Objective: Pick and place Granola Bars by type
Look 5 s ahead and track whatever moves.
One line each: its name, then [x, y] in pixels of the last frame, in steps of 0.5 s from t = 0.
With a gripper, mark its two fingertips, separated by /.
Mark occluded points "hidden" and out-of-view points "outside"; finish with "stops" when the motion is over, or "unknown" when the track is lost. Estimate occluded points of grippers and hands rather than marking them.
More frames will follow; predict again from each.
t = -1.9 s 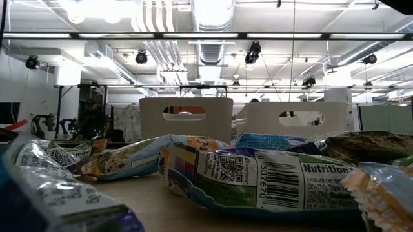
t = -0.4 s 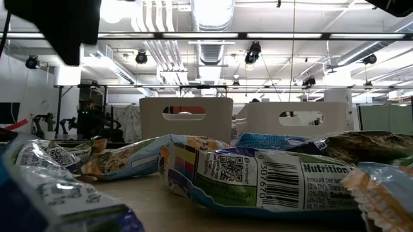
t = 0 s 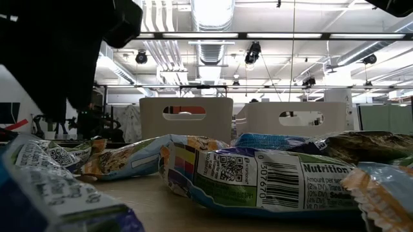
light blue and orange granola bar: [66, 157] [54, 162] [50, 161] [83, 107] [116, 54] [175, 32] [252, 30] [258, 48] [264, 66] [272, 58] [275, 55]
robot's left gripper: [59, 119]/[80, 108] [38, 176]/[59, 175] [32, 180]/[40, 181] [34, 166]/[37, 167] [124, 79]/[127, 77] [237, 18]/[240, 15] [266, 22]/[268, 19] [278, 38]/[279, 36] [273, 63]/[275, 60] stops
robot's right gripper: [399, 11]/[398, 11] [399, 13]/[399, 13] [399, 17]/[399, 17] [399, 18]/[399, 18] [399, 17]/[399, 17] outside outside outside stops

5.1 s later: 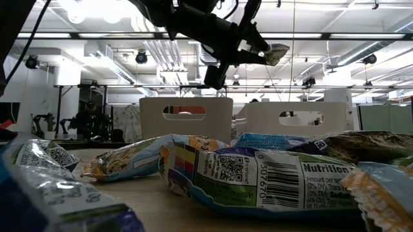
light blue and orange granola bar: [276, 54] [267, 69] [257, 82] [248, 92] hidden hidden hidden hidden hidden hidden hidden
robot's left gripper: [275, 62]/[276, 58] [260, 85]/[262, 82] [255, 90]/[258, 87] [252, 92]/[257, 87] [252, 90]/[260, 82] [261, 77]/[264, 74] outside outside outside outside outside

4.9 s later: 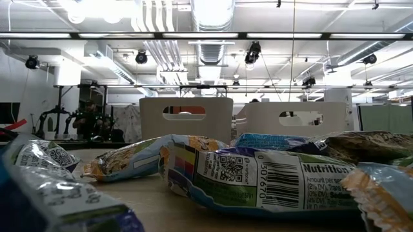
light blue and orange granola bar: [395, 198] [395, 198] [395, 198] [395, 198] [395, 198] [397, 197] [405, 192] hidden hidden [272, 28] [284, 66]
robot's right gripper: outside outside outside outside outside outside outside outside outside [275, 38]/[277, 40] [281, 79]/[283, 81]

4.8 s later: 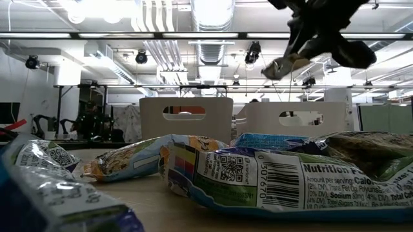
robot's right gripper: [281, 71]/[283, 72] [284, 85]/[286, 86] [285, 90]/[294, 96] [282, 87]/[296, 98] [269, 44]/[273, 54] outside outside outside outside outside outside

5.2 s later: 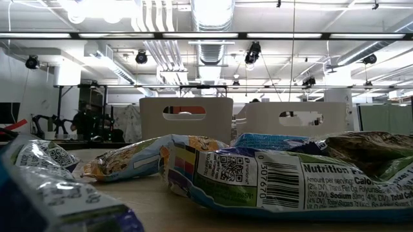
robot's left gripper: outside outside outside outside outside outside outside [73, 66]/outside [71, 120]/outside [76, 155]/outside [92, 165]/outside

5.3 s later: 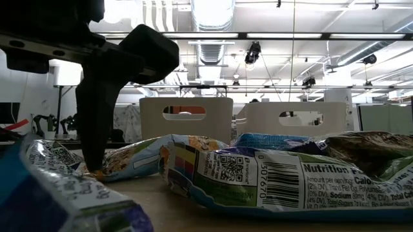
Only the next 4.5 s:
blue and purple oatmeal raisin granola bar: [54, 192] [66, 190] [78, 189] [83, 187] [85, 186] [117, 140] [162, 83] [194, 51] [220, 22] [214, 15]
robot's left gripper: [90, 166]/outside [65, 170]/outside [61, 187]/outside [18, 193]/outside [13, 192]/outside [18, 172]/outside [101, 104]/[82, 102] [183, 57]/[177, 55] [199, 31]/[199, 29] [207, 25]/[208, 23]

